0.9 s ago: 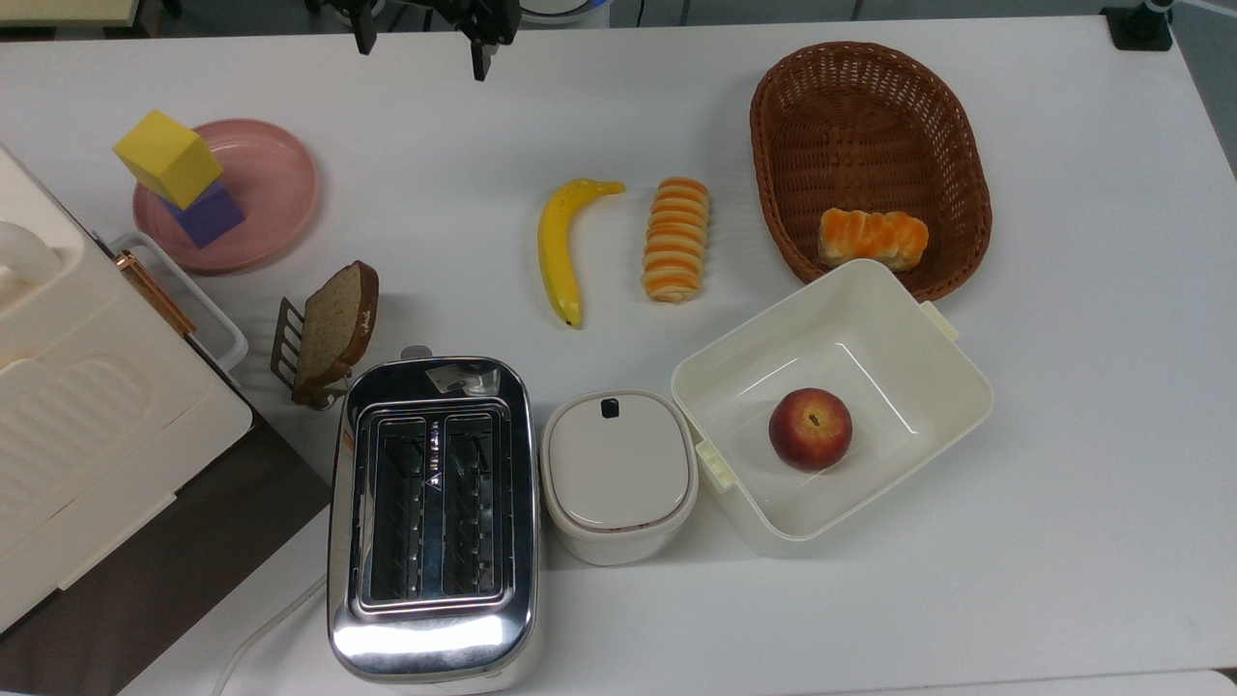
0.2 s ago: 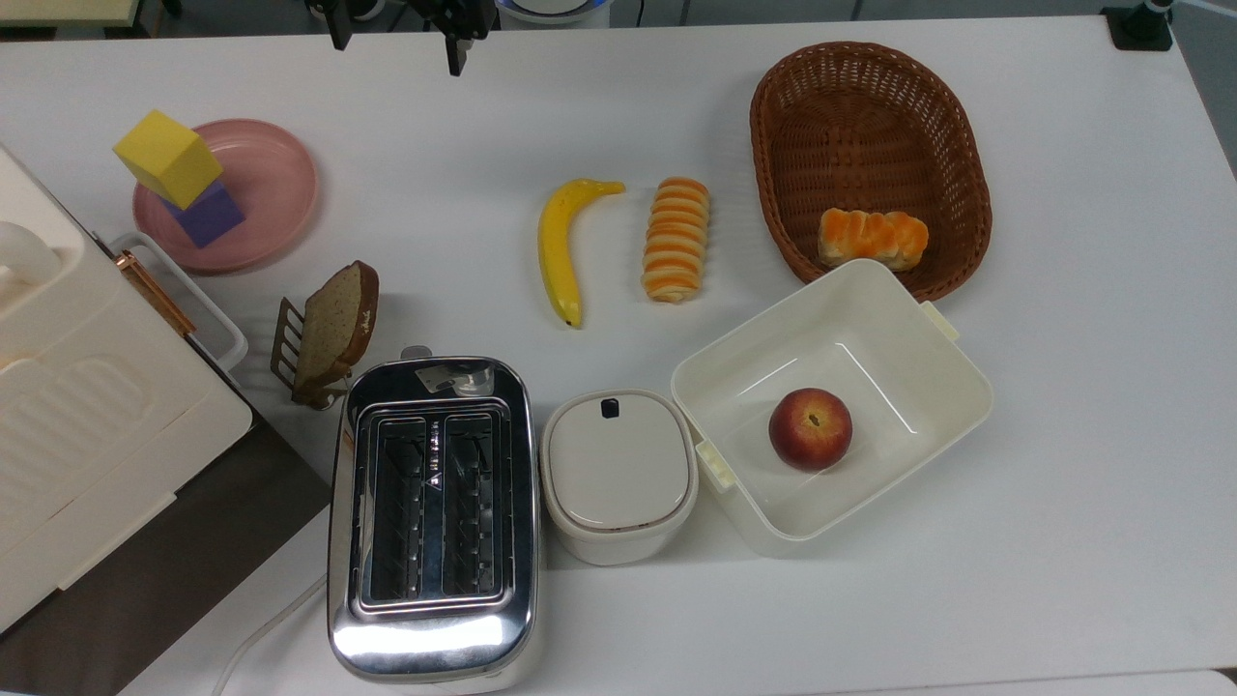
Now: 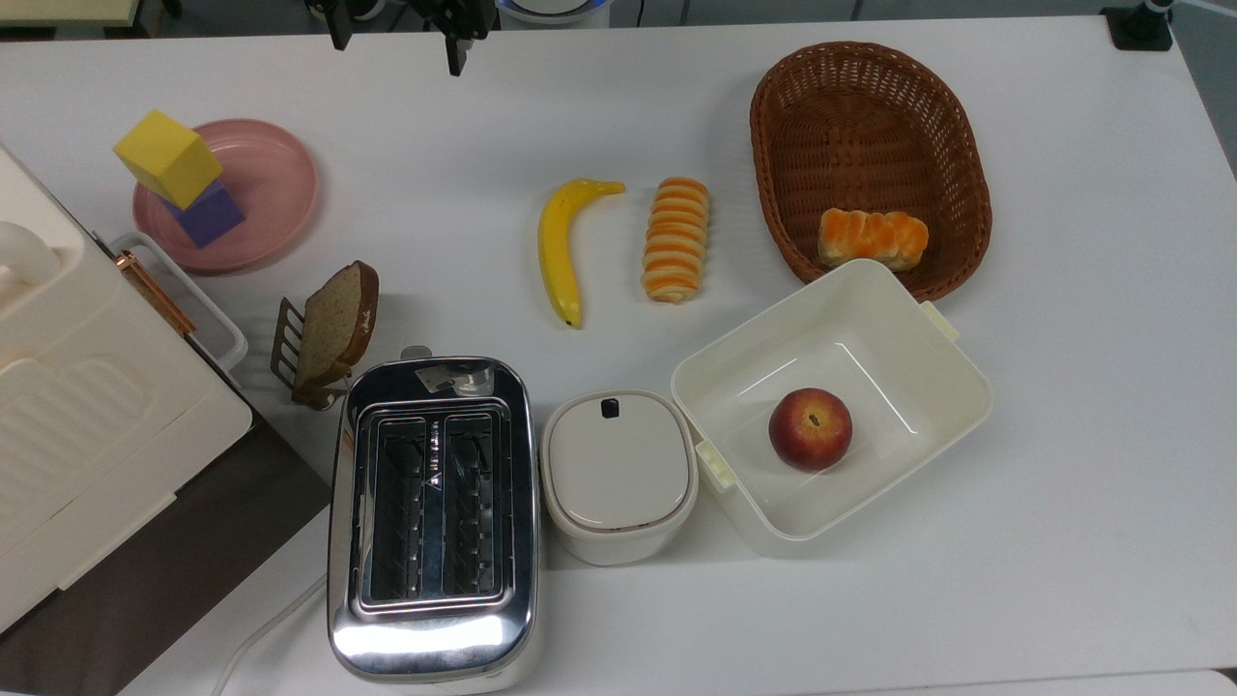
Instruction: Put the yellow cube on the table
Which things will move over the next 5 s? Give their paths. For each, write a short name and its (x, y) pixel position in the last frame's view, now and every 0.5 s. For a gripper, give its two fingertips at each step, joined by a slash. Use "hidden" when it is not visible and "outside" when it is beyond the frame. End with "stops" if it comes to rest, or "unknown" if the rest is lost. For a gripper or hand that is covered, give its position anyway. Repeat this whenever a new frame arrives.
gripper: (347, 43)/(452, 66) (304, 25)/(407, 53) outside/(257, 18) (130, 1)/(202, 48) (118, 30)/(186, 79) (97, 36)/(168, 82) (94, 56)/(166, 101) (94, 72)/(171, 113) (112, 107)/(192, 144) (101, 103)/(176, 142) (110, 110)/(186, 148)

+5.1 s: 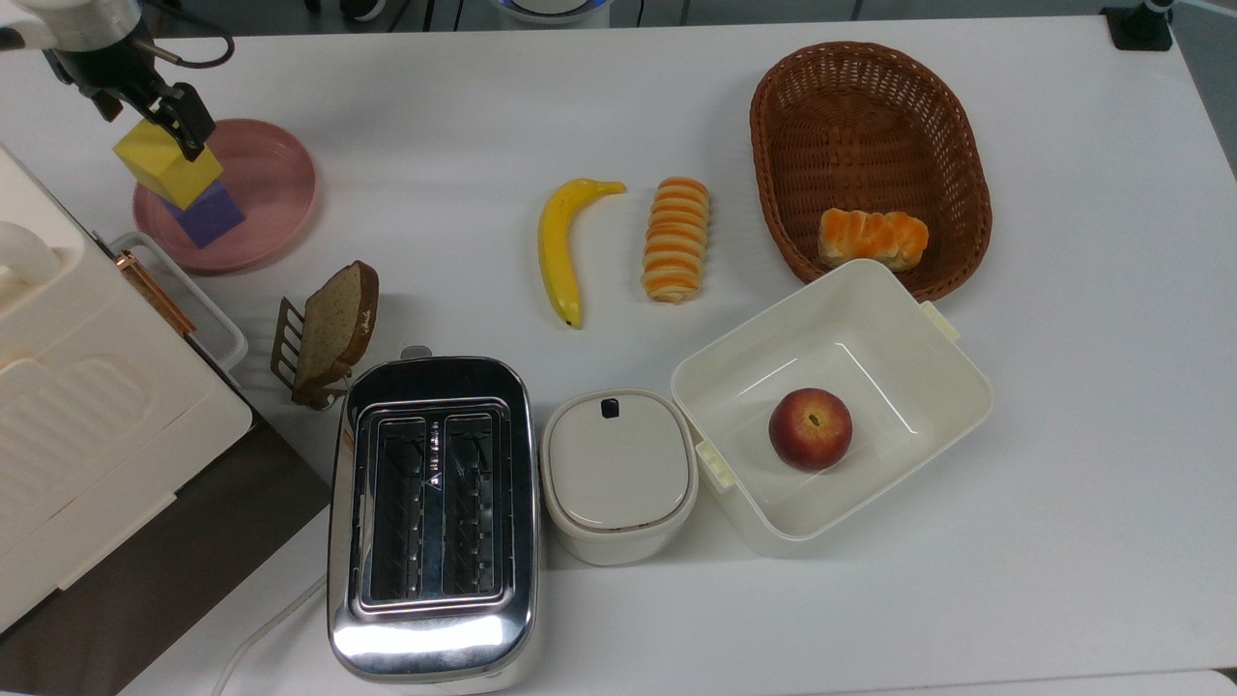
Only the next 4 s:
yellow cube: (168, 159) (168, 159) (164, 161) (163, 162) (186, 158) (286, 160) (402, 208) (431, 237) (467, 263)
gripper: (115, 115)/(192, 152) (117, 123)/(191, 161) (125, 132)/(188, 164) (135, 139)/(180, 163) (136, 124)/(184, 145) (267, 147)/(323, 160) (384, 199)/(439, 205) (368, 214)/(457, 222) (341, 190)/(437, 203)

